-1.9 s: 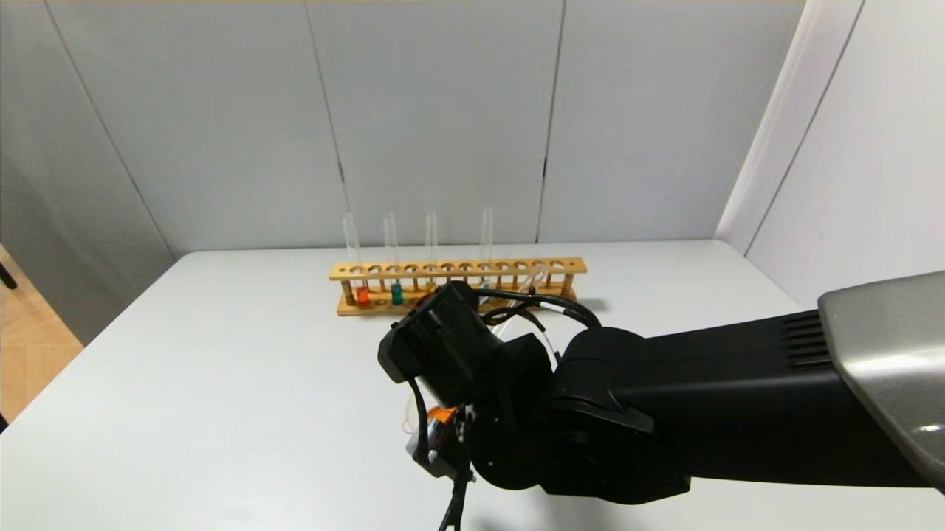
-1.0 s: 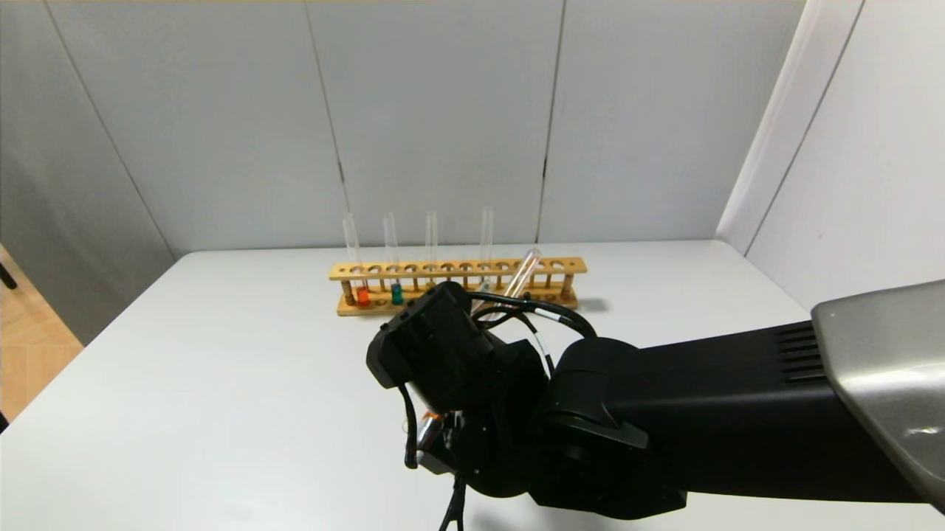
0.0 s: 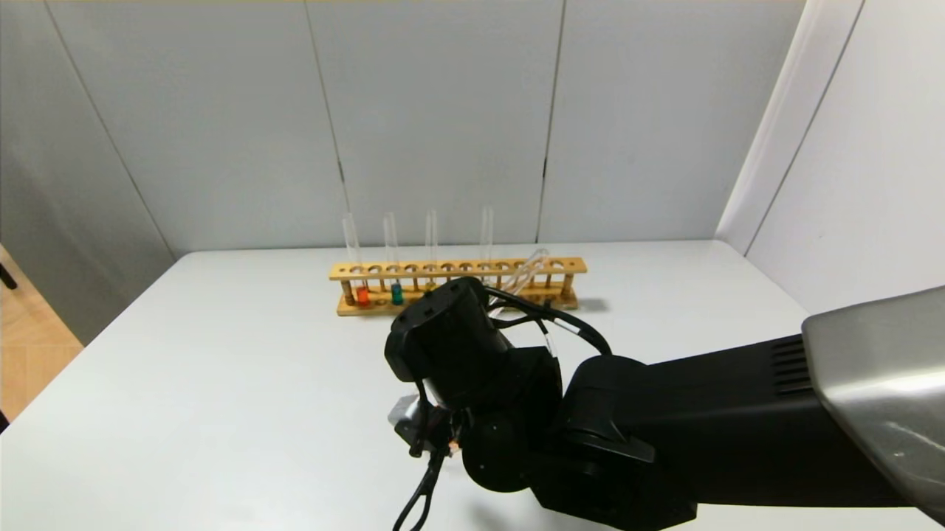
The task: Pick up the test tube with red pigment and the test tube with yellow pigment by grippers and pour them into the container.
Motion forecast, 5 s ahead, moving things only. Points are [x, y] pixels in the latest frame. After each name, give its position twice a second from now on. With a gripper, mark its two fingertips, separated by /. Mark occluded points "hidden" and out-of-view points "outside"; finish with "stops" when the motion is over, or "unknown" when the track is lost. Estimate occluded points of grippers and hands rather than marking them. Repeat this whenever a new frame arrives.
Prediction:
clear glass test tube: [486, 313] [484, 306] [478, 296] [470, 280] [459, 262] [436, 251] [437, 260] [432, 269] [436, 282] [435, 294] [434, 300]
black robot gripper: [472, 333]/[486, 317] [472, 319]/[487, 303] [468, 304]/[486, 291] [460, 283]/[479, 276] [448, 263]/[468, 260] [426, 250]/[447, 248] [427, 255]/[447, 253] [423, 260]/[442, 258] [425, 270]/[444, 268] [424, 281]/[444, 279] [419, 288]/[449, 285]

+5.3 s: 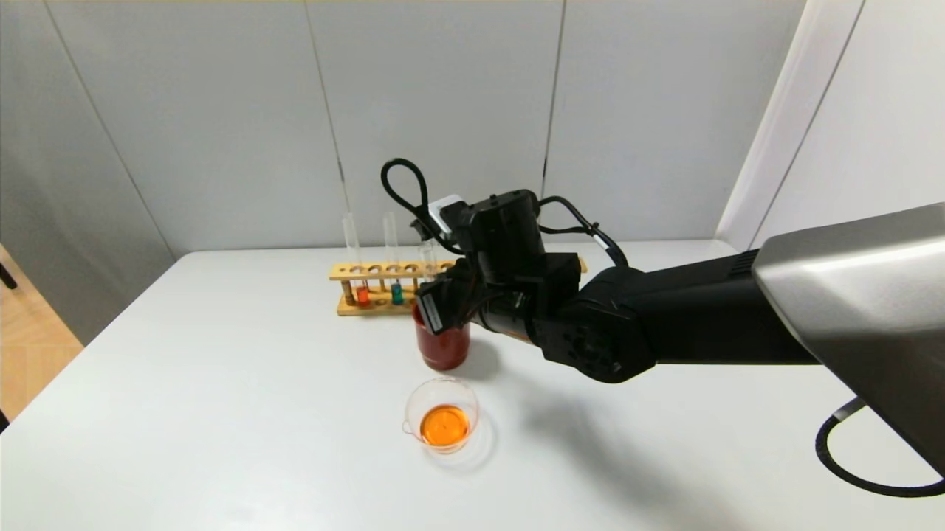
black robot gripper: [418, 292]/[453, 288] [416, 295]/[460, 289] [458, 246]/[493, 243] [502, 194]/[527, 193] [546, 142]/[561, 143] [696, 107]/[707, 107] [862, 66]/[873, 65] outside outside outside outside

